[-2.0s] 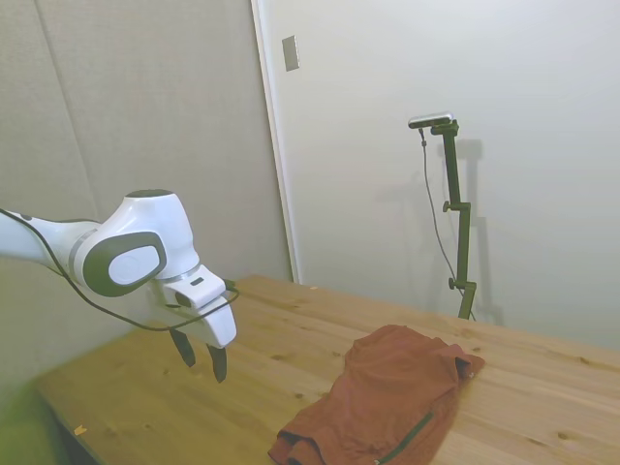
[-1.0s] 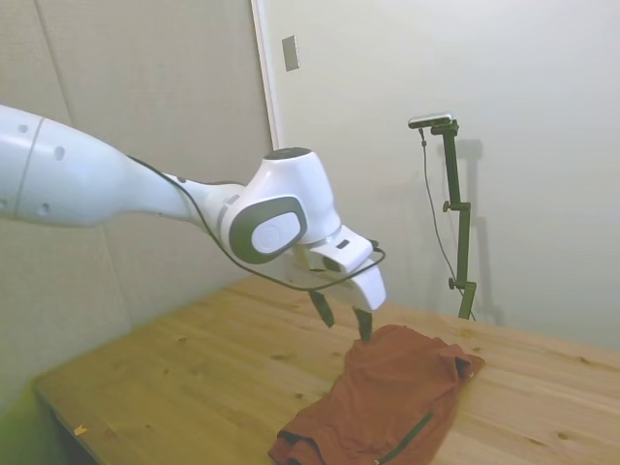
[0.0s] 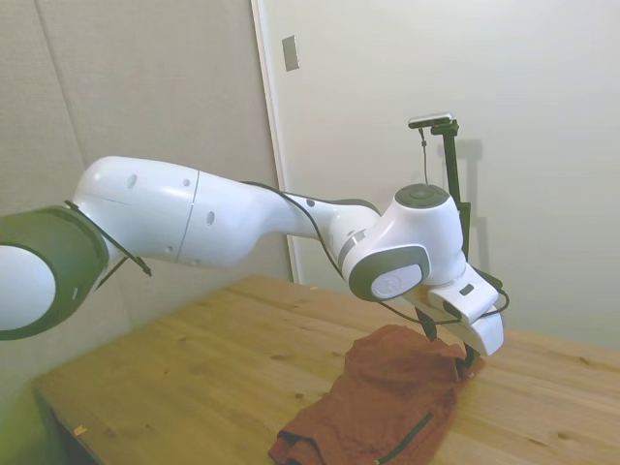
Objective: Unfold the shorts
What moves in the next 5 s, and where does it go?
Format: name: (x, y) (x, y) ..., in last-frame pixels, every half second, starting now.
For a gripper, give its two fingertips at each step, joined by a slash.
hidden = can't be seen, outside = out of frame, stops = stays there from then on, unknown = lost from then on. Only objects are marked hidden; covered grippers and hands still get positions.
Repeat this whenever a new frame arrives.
rust-red shorts: (380, 400) (380, 400) (380, 400) (380, 400) (379, 398) (375, 391) (369, 382) (367, 381) stops
gripper: (469, 365)/(435, 339) (477, 370)/(444, 343) (465, 367)/(443, 347) (457, 365)/(446, 355) (442, 347)/(442, 347) (391, 301)/(391, 301) (338, 280)/(338, 280) (301, 279)/(301, 279) (304, 301)/(304, 301) (310, 302)/(303, 299) (319, 289)/(295, 280)

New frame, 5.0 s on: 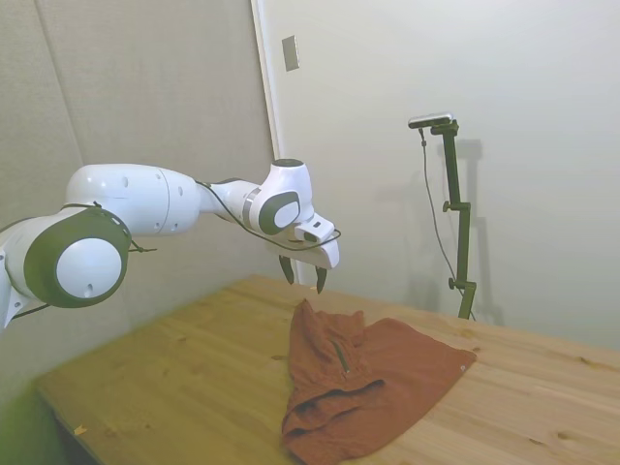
gripper: (319, 289)/(295, 280) (321, 284)/(291, 275) (353, 325)/(315, 317) (391, 367)/(348, 356) (401, 375)/(360, 361) (392, 381)/(353, 365) (386, 383)/(348, 368) (383, 383)/(346, 367) (374, 384)/(352, 374) (366, 378)/(362, 377) (329, 336)/(329, 336)

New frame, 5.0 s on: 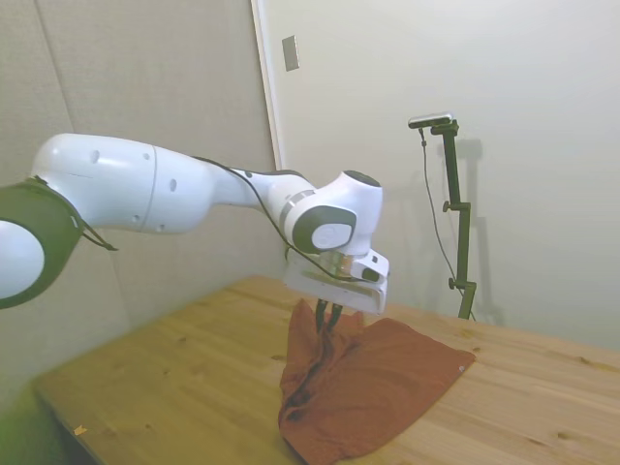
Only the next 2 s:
rust-red shorts: (361, 381) (346, 377) (327, 376) (323, 380) (323, 380)
gripper: (329, 336)/(329, 336) (254, 322)/(254, 322) (210, 336)/(210, 336) (203, 357)/(203, 357) (206, 364)/(199, 363)

